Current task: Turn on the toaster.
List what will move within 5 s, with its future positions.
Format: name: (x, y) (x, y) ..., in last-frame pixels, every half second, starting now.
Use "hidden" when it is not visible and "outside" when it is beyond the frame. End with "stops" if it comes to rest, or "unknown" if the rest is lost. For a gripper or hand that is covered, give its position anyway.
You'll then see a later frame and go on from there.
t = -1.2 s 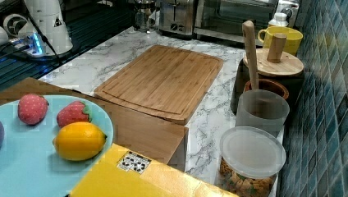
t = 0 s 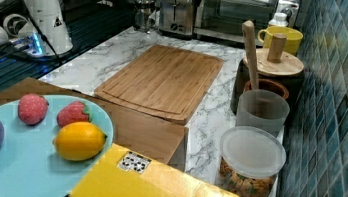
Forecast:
toaster lever: (174, 4) (174, 4) (174, 4) (174, 4) (174, 4) (174, 4) (174, 4) (174, 4) (174, 6) (173, 10) (172, 15)

